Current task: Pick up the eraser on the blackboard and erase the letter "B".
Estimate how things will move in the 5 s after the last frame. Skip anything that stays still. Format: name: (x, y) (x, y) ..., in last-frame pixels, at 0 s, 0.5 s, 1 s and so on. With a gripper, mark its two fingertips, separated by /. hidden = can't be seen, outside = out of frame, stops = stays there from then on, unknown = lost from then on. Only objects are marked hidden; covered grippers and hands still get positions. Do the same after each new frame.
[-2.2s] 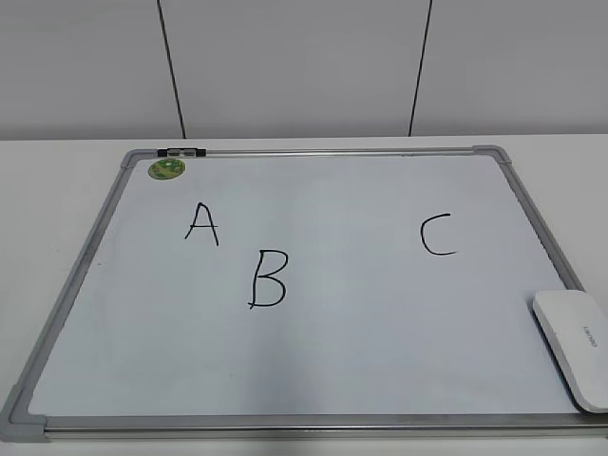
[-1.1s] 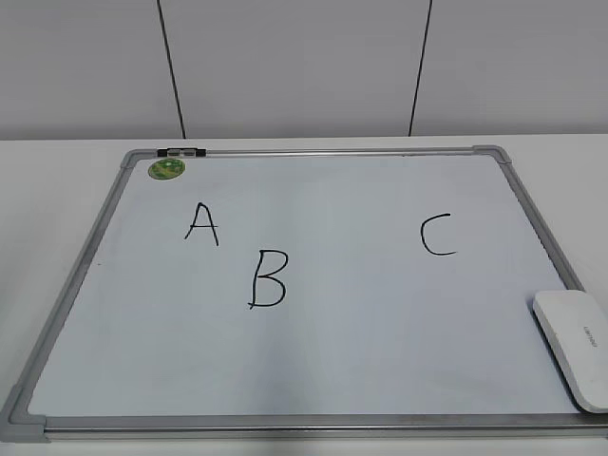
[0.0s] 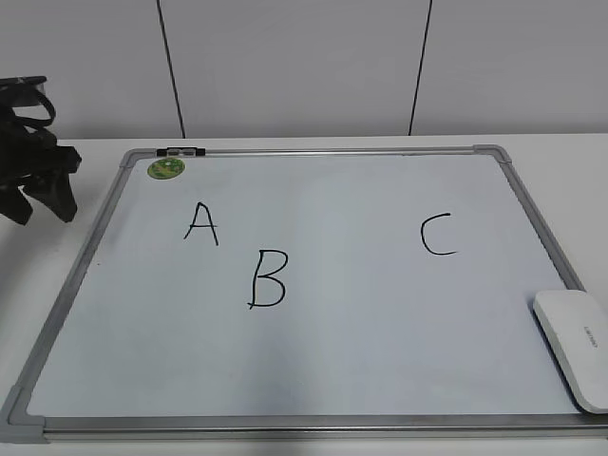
robot's left gripper: (45, 197)/(84, 195) (75, 224)/(103, 222) (83, 234)/(105, 233) (80, 232)/(101, 230) (87, 238)/(105, 236) (99, 239)/(101, 239) stops
robot's right gripper: outside outside outside outside outside outside outside outside outside (583, 347)/outside (563, 358)/outside

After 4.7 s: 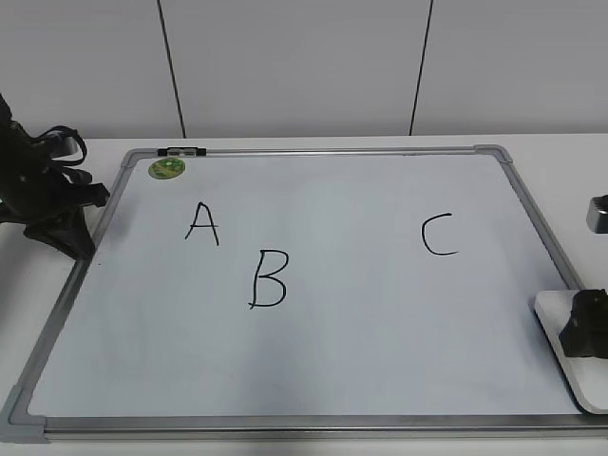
white board eraser: (579, 350) (579, 349) (585, 332) (489, 247) (380, 214) (312, 236) (297, 253) (252, 287) (238, 296) (281, 265) (317, 213)
robot's right gripper: (572, 348)/outside (564, 360)/outside (564, 332)/outside (468, 252)/(514, 235) (354, 231)/(393, 206) (289, 247)/(322, 219) (282, 267)/(311, 238) (239, 302)/(269, 266) (226, 315)/(254, 276) (270, 278)/(297, 245) (306, 250)/(333, 221)

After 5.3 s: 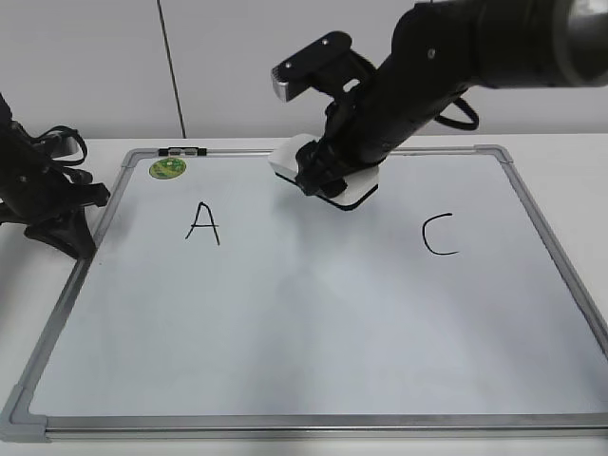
white board eraser: (324, 172) (447, 178) (543, 202) (548, 225) (534, 245) stops
robot's left gripper: (99, 240)/(102, 239) (99, 240)/(102, 240) (99, 240)/(102, 240) (99, 240)/(102, 240) (99, 240)/(102, 240) (98, 240)/(103, 239) (85, 203)/(110, 199) (68, 108)/(95, 105) (28, 40)/(61, 36) outside outside
robot's right gripper: (307, 186)/(339, 158) (426, 181)/(465, 160) (521, 200)/(570, 195) (516, 221)/(563, 219) (510, 246)/(555, 245) (509, 241)/(562, 240) (528, 195)/(584, 192) outside outside outside outside

